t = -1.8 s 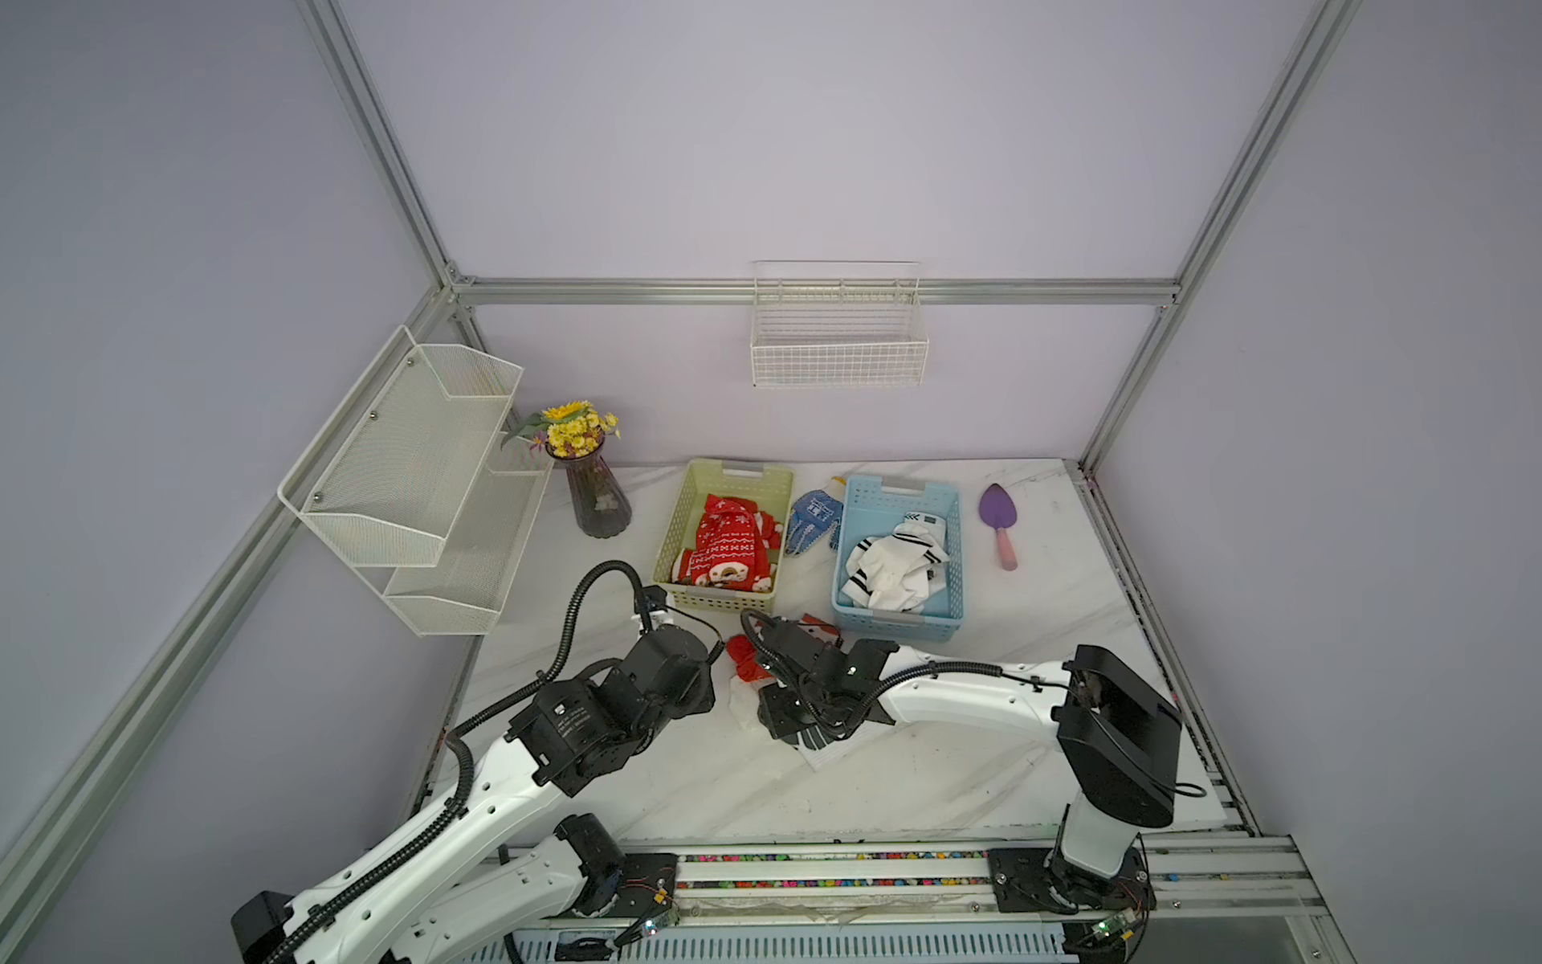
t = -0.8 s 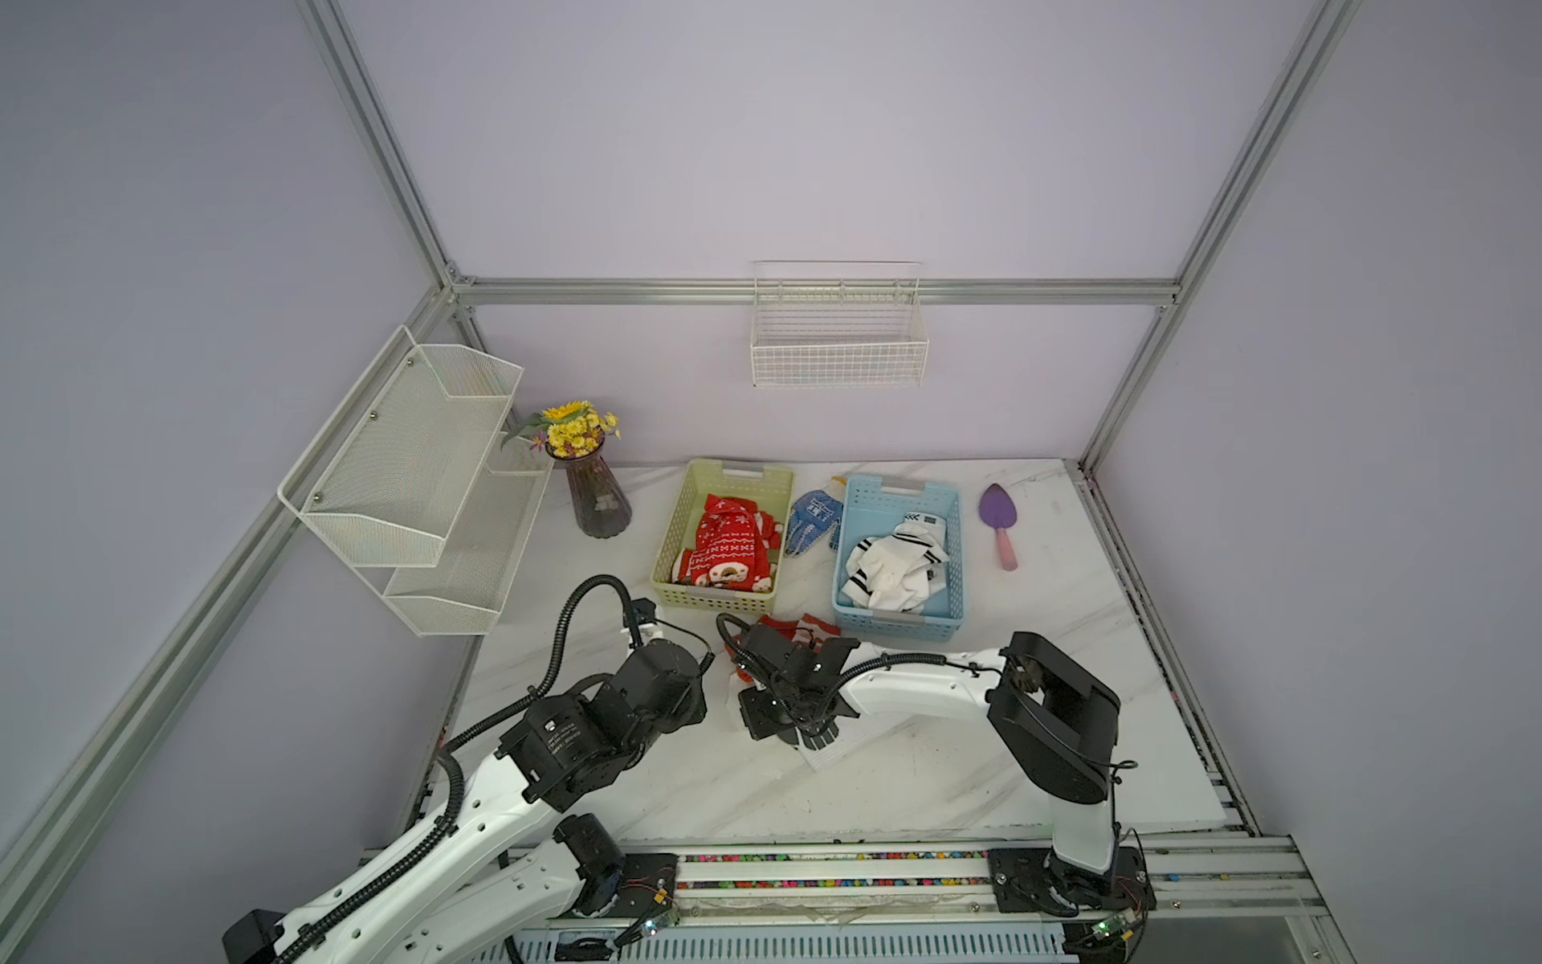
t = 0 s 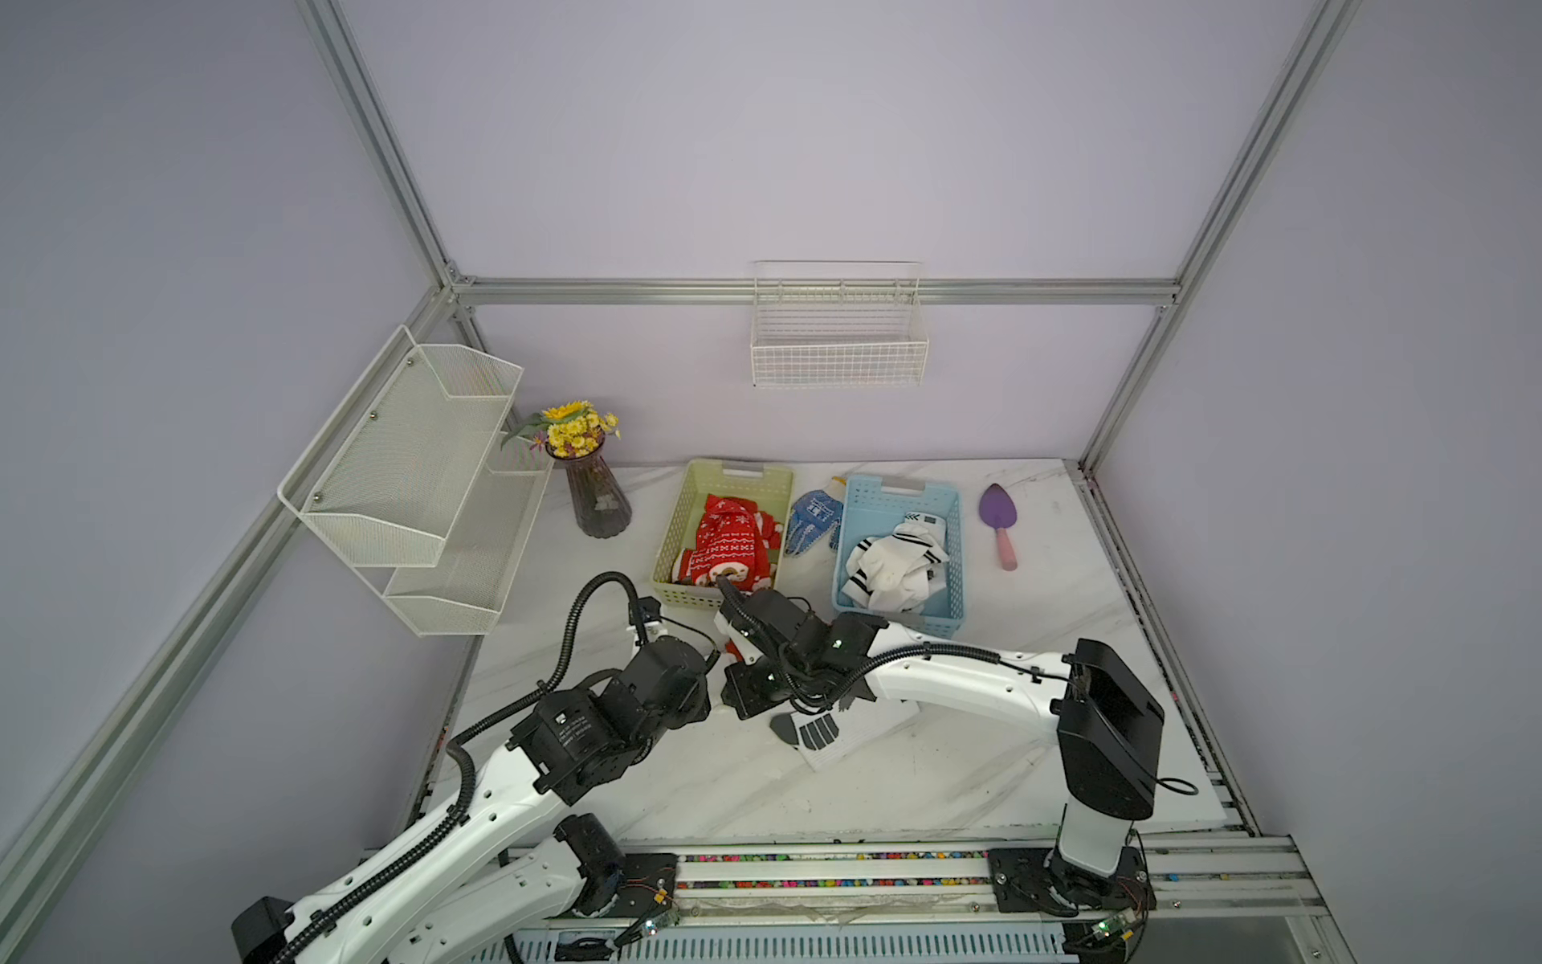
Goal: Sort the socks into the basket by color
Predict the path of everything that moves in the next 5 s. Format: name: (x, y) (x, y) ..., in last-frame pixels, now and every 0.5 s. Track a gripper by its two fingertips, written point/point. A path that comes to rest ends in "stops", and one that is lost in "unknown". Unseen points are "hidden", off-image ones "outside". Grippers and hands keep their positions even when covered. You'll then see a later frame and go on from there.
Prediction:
plain white sock: hidden hidden (761, 627) (819, 564) (851, 533) (867, 530) (879, 537) (884, 542) stops
robot's left gripper: (667, 678)/(703, 671) (674, 675)/(711, 669) (687, 670)/(723, 664) (705, 668)/(740, 663) (711, 668)/(746, 665) (715, 666)/(751, 662) (717, 663)/(753, 660) (719, 662)/(755, 659) (723, 665)/(759, 662) (733, 659)/(767, 662) (749, 649)/(775, 653)
robot's right gripper: (722, 702)/(728, 700) (731, 686)/(736, 684) (767, 643)/(773, 641) (823, 582)/(829, 581) (851, 546)/(857, 546) (864, 535)/(869, 535) (873, 532)/(878, 532) (878, 539)/(883, 539) (872, 539)/(887, 541) (887, 522)/(904, 523) (893, 524)/(910, 525)

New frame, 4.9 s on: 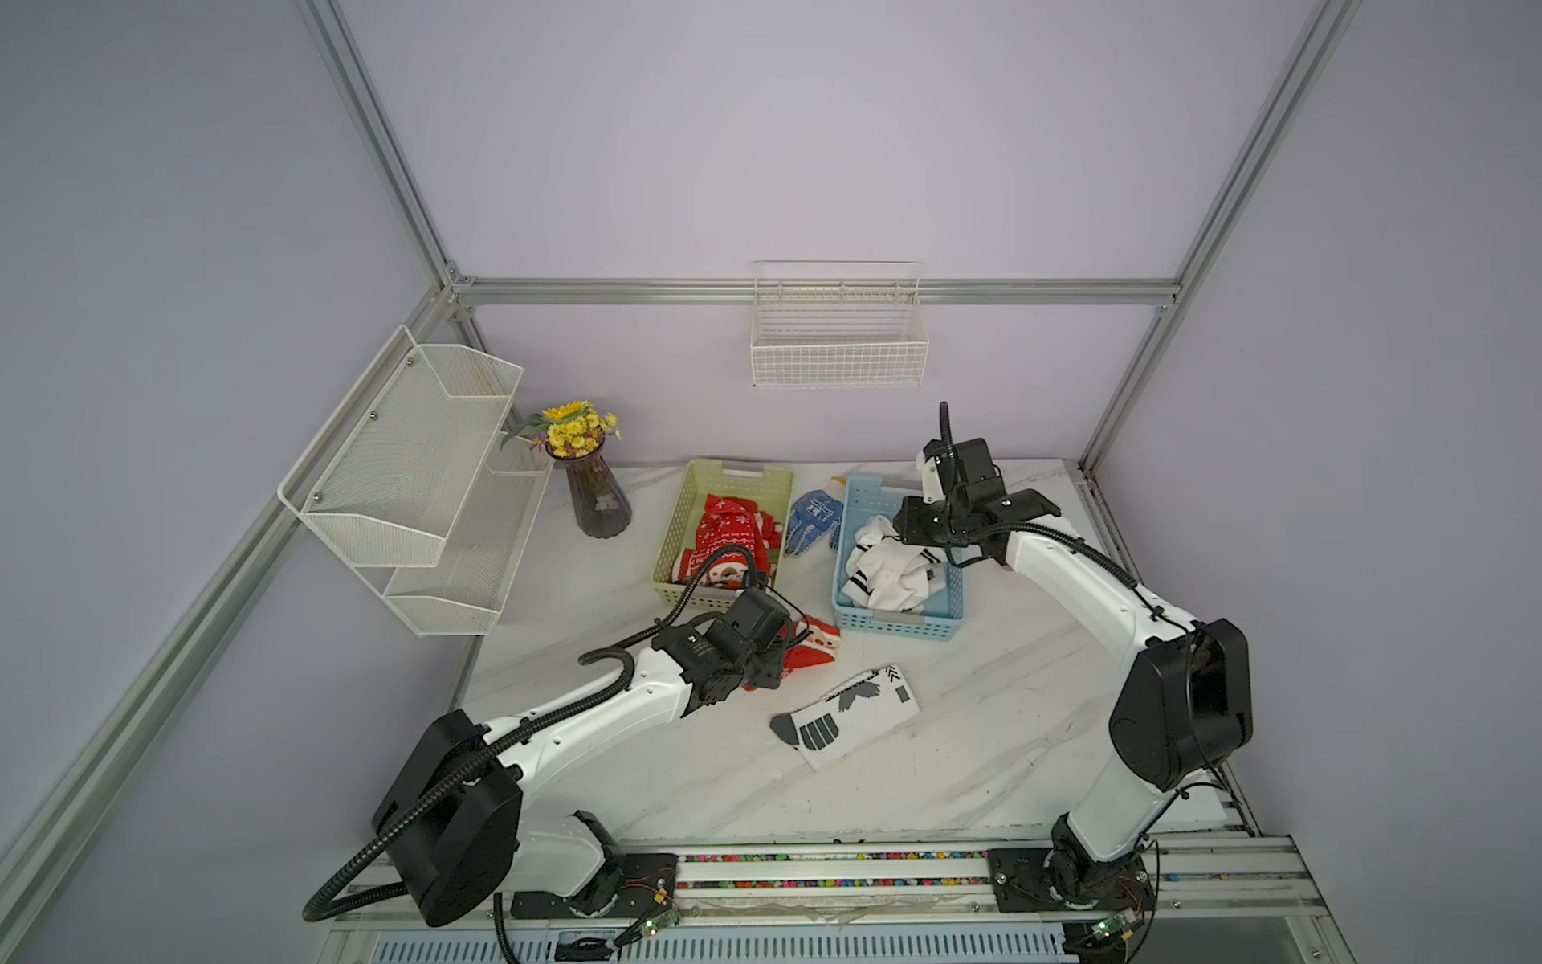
red sock with Santa face: (798, 643) (798, 643) (798, 643) (798, 643) (796, 644) (791, 648) (785, 634) (775, 575) (767, 527) (761, 496) (761, 498)
robot's left gripper: (746, 650)/(775, 654) (751, 660)/(775, 664) (753, 669)/(771, 672) (761, 677)/(770, 678) (768, 676)/(769, 676) (781, 654)/(783, 655) (777, 638)/(778, 638) (772, 586)/(773, 586) (758, 516)/(759, 516) (760, 477)/(761, 477) (758, 482)/(759, 482)

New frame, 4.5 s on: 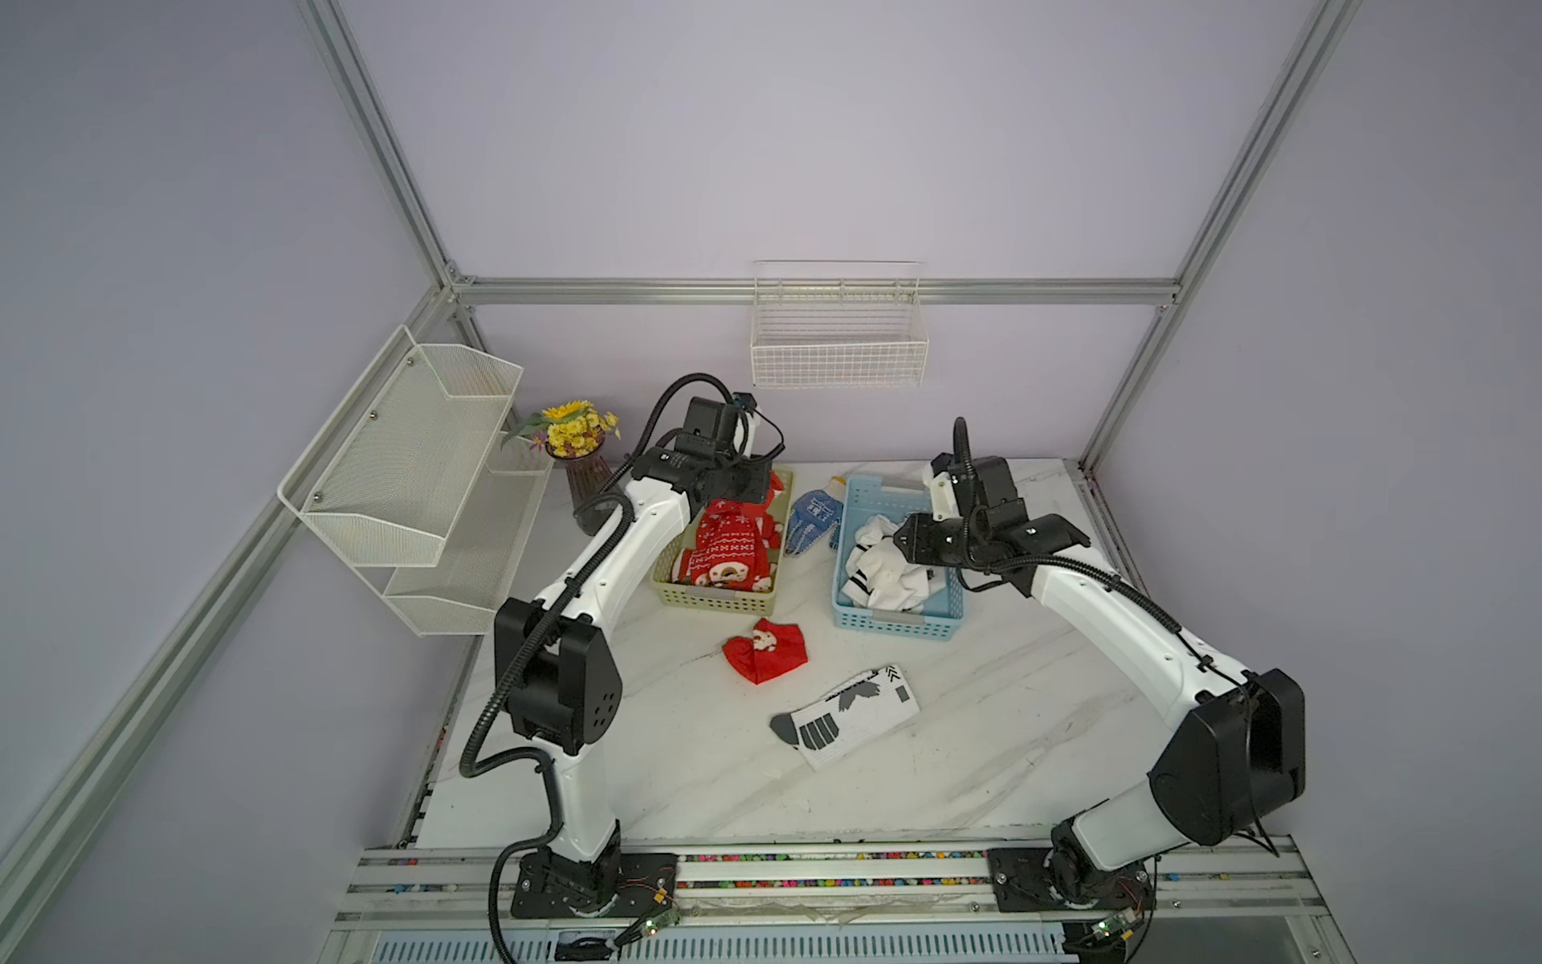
robot's left gripper: (760, 477)/(761, 477) (758, 482)/(759, 482) (764, 485)/(765, 485) (756, 510)/(757, 510) (747, 534)/(748, 534) (742, 535)/(743, 535) (739, 529)/(746, 529) (726, 506)/(743, 505) (740, 541)/(760, 543) (730, 605)/(755, 607) (718, 643)/(745, 643)

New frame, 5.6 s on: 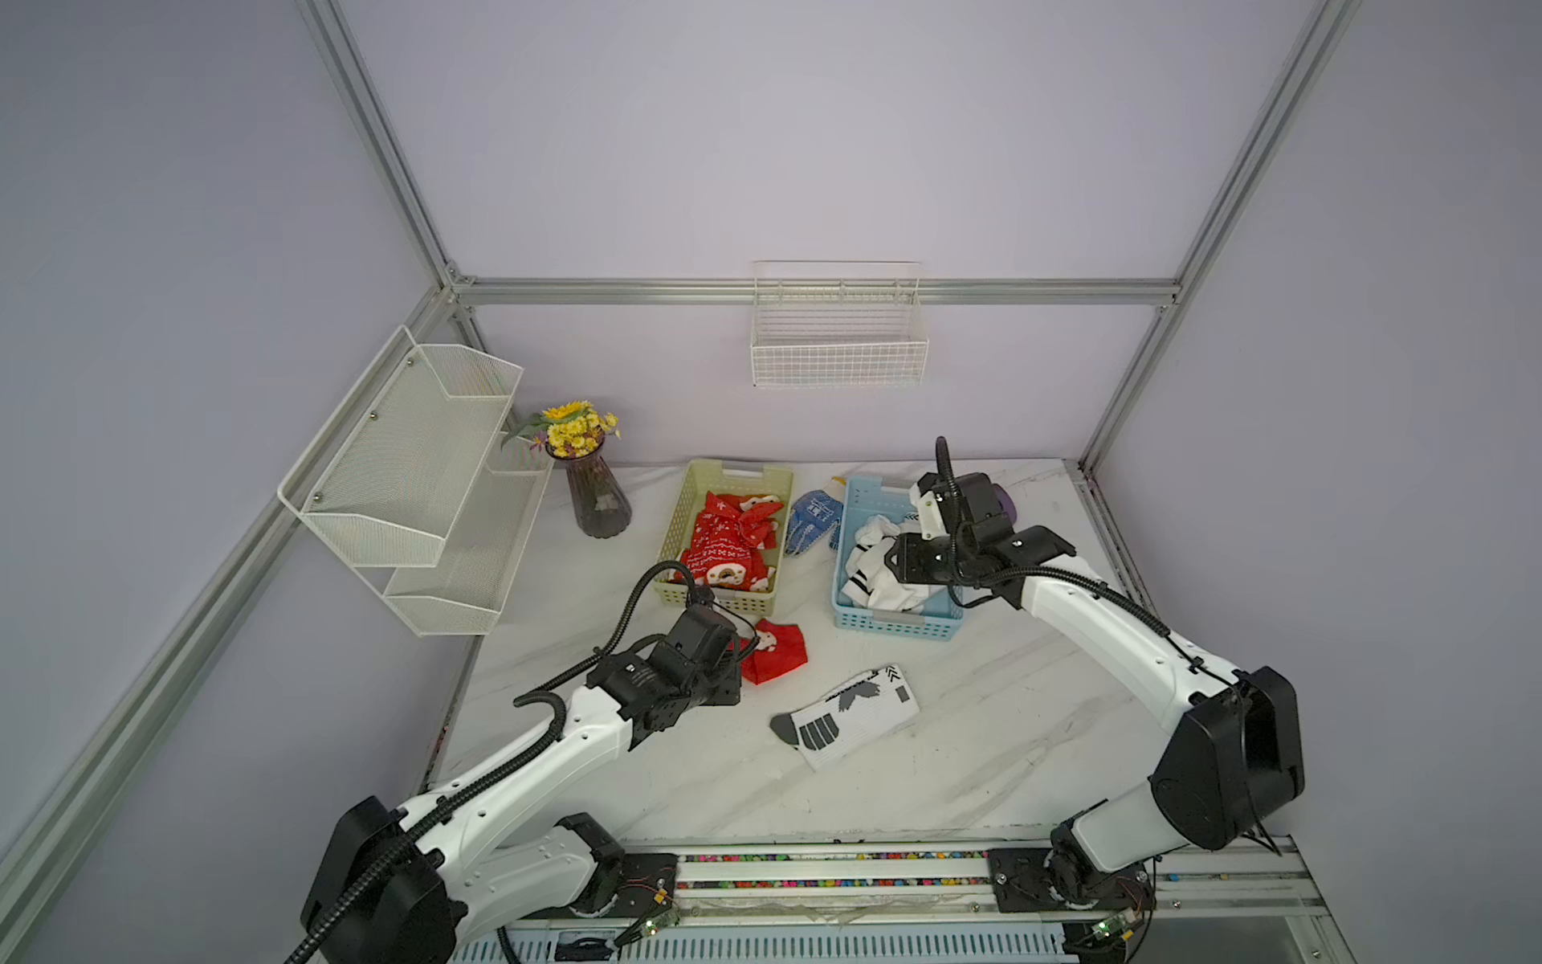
red sock with small motif: (766, 651) (766, 651) (766, 651) (766, 651) (766, 651) (766, 650) (766, 647) (762, 643) (757, 647) (754, 640) (750, 625)
robot's left gripper: (708, 672)/(738, 672) (710, 685)/(741, 684) (721, 687)/(751, 686) (726, 679)/(755, 677) (723, 672)/(750, 668) (725, 662)/(744, 659) (741, 655)/(742, 655) (741, 639)/(742, 639) (738, 639)/(739, 639) (744, 615)/(745, 615) (753, 590)/(754, 590)

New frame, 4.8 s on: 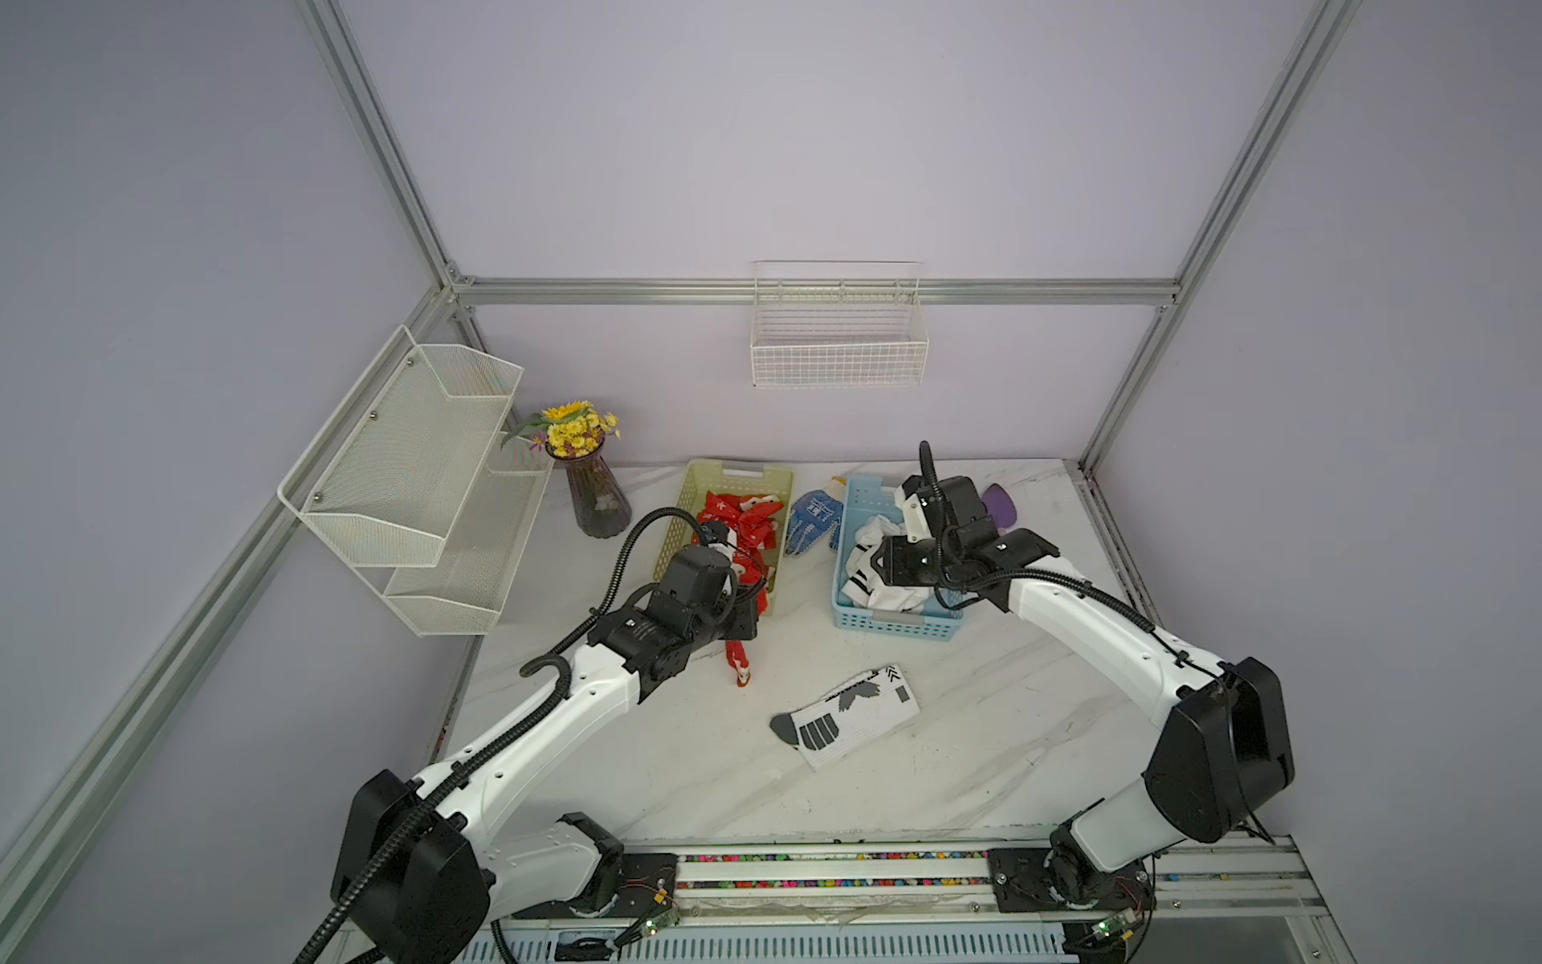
red sock with small motif: (744, 634) (760, 606) (775, 578) (786, 550) (779, 533) (770, 526) (754, 529) (744, 530) stops
robot's left gripper: (748, 599)/(749, 599) (760, 569)/(762, 569) (778, 536)/(779, 536) (779, 510)/(780, 511) (774, 496)/(775, 496) (764, 487)/(765, 488) (730, 482)/(731, 483) (716, 493)/(717, 494) stops

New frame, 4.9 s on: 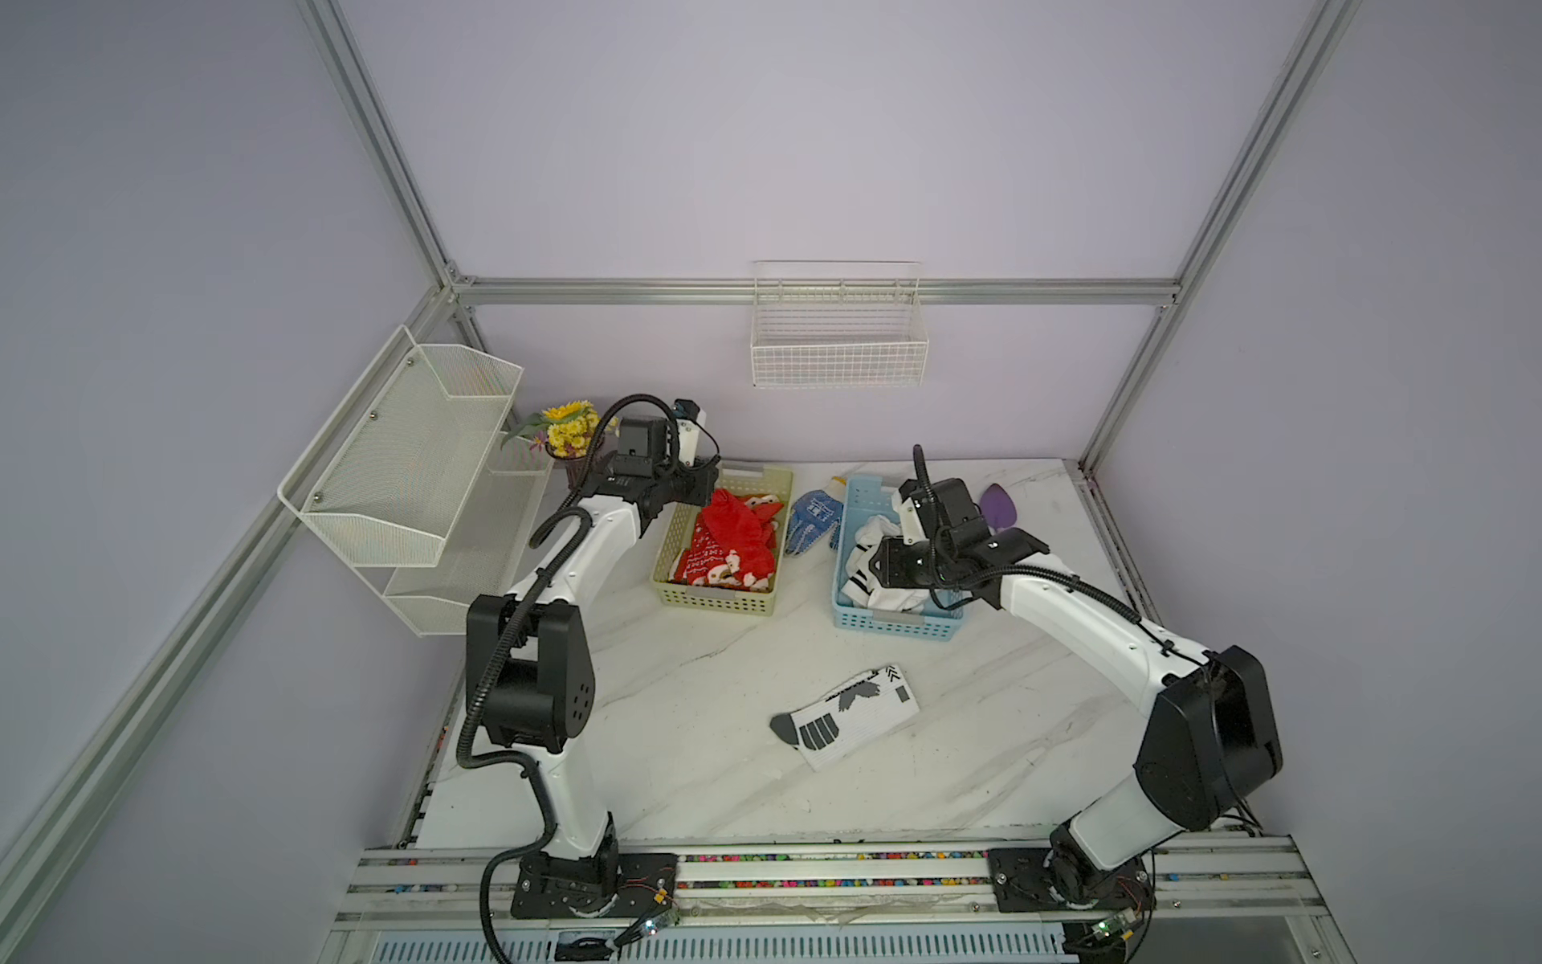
robot's left gripper: (705, 471)/(718, 473) (719, 519)/(731, 520) (727, 537)/(739, 537) (727, 542)/(739, 542) (731, 510)/(746, 510) (715, 518)/(732, 518) (692, 530)/(710, 529) (678, 536)/(697, 535) (670, 537)/(690, 535) stops
robot's right gripper: (868, 567)/(888, 568) (868, 567)/(888, 568) (869, 570)/(888, 571) (869, 575)/(889, 575) (865, 620)/(891, 620) (810, 706)/(839, 698) (776, 743)/(805, 731) (771, 744)/(799, 730) (780, 738)/(794, 730) (784, 734)/(789, 732) (776, 708)/(780, 706)

